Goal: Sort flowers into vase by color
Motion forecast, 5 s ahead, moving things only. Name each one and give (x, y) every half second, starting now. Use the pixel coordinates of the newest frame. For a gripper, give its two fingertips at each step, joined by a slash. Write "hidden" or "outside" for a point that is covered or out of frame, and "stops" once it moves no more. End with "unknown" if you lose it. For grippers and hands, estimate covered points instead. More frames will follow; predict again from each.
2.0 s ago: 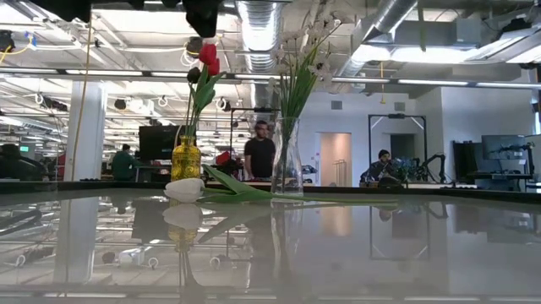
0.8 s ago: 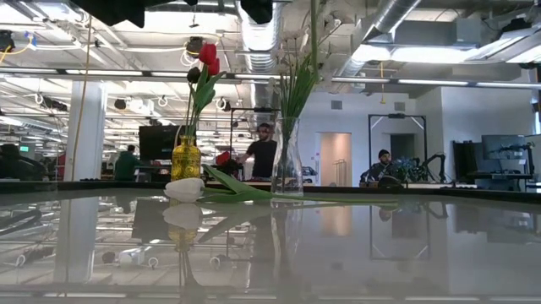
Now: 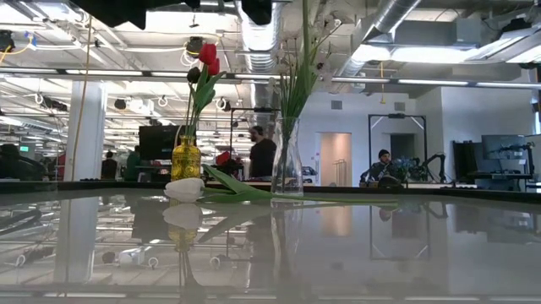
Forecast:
white tulip: (306, 21) (292, 16) (278, 11) (272, 14) (268, 18) (265, 24) (268, 36) (271, 61) (274, 96) (273, 103) (273, 105)
robot's left gripper: outside outside outside outside (272, 16)/(272, 16) (272, 28)/(272, 28) (278, 53)/(278, 53) (277, 78)/(277, 78) (276, 97)/(280, 93) (258, 88)/(263, 84) (216, 100)/(217, 93)
robot's right gripper: outside outside outside outside outside outside outside/(329, 9) (332, 30)/(317, 44) (329, 22)/(317, 39) outside outside/(387, 32)

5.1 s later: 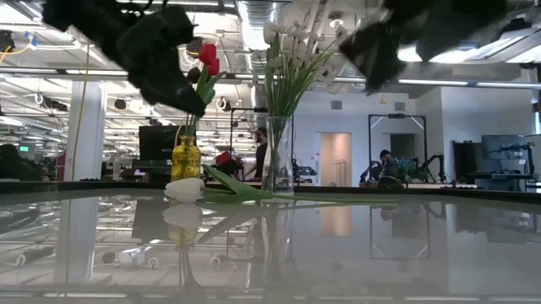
white tulip: (264, 193) (264, 194) (264, 194) (303, 197) (329, 71) (317, 15) (314, 19) (311, 24) (311, 24) (267, 10) (261, 26)
robot's left gripper: (208, 111)/(209, 106) (202, 125)/(200, 120) (205, 119)/(203, 114) (210, 110)/(208, 105) (227, 95)/(228, 88) (304, 38)/(305, 24) (327, 28)/(329, 14) (325, 20)/(327, 7) (326, 19)/(326, 19) (281, 21)/(281, 21) (268, 27)/(268, 27)
robot's right gripper: (419, 61)/(372, 86) (281, 187)/(279, 184) (287, 210)/(287, 206) (321, 205)/(320, 205) (330, 56)/(329, 57) outside outside outside outside (315, 14)/(305, 37) (314, 36)/(305, 56)

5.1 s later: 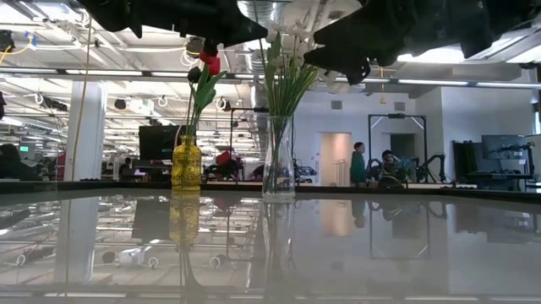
white tulip: (260, 30) (270, 44) (270, 56) (271, 70) (273, 86) (277, 95) stops
robot's left gripper: (268, 32)/(268, 32) (278, 51)/(278, 51) (277, 68)/(277, 68) (274, 81)/(274, 81) (281, 100)/(281, 100) (282, 103)/(285, 102) (263, 87)/(268, 84) (232, 62)/(233, 56) (203, 70)/(200, 64) (172, 106)/(164, 102) (151, 82)/(144, 74)
robot's right gripper: (315, 40)/(306, 60) (314, 47)/(305, 65) (317, 59)/(308, 75) (314, 61)/(306, 76) (314, 61)/(306, 77) (314, 63)/(307, 79) (313, 61)/(307, 76) (340, 24)/(330, 47) (393, 15)/(369, 49) (361, 82)/(347, 102) (346, 74)/(340, 86)

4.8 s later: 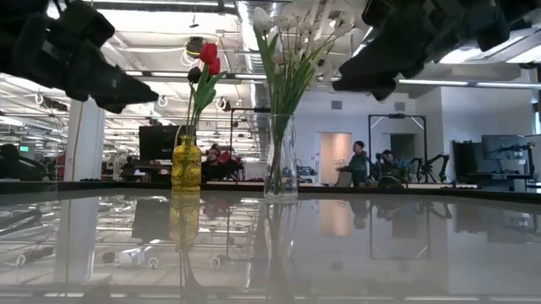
robot's left gripper: (158, 97)/(150, 91) (142, 70)/(135, 60) (134, 55)/(127, 44) (134, 55)/(126, 43) (134, 59)/(125, 48) (132, 76)/(124, 64) stops
robot's right gripper: (342, 75)/(335, 91) (359, 78)/(353, 88) (376, 93)/(373, 100) (393, 79)/(389, 83) (410, 131)/(410, 132) (414, 132)/(414, 133) stops

